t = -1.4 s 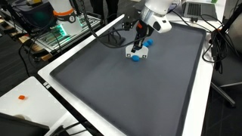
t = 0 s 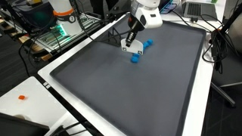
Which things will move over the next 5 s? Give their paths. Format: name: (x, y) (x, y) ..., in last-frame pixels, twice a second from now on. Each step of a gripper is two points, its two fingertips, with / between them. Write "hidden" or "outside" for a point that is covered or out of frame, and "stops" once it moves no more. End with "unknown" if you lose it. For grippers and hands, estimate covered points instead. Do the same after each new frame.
white dough cutter: (132, 47) (131, 39) (128, 34) (124, 33) (121, 34) (119, 35) (119, 37) stops
gripper: (127, 47)/(128, 46) (126, 37)/(127, 37) (124, 29)/(125, 29) (123, 27)/(123, 27) (121, 29)/(121, 29) (120, 30)/(121, 30) (120, 32)/(121, 32) (121, 33)/(121, 33) stops

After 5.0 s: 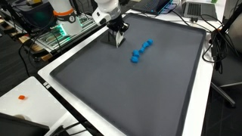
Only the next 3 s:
gripper: (121, 34)/(121, 34) (118, 35)/(124, 35) (115, 33)/(127, 34) (113, 30)/(127, 30) (112, 23)/(127, 23) (118, 17)/(135, 13) (131, 19)/(145, 13)

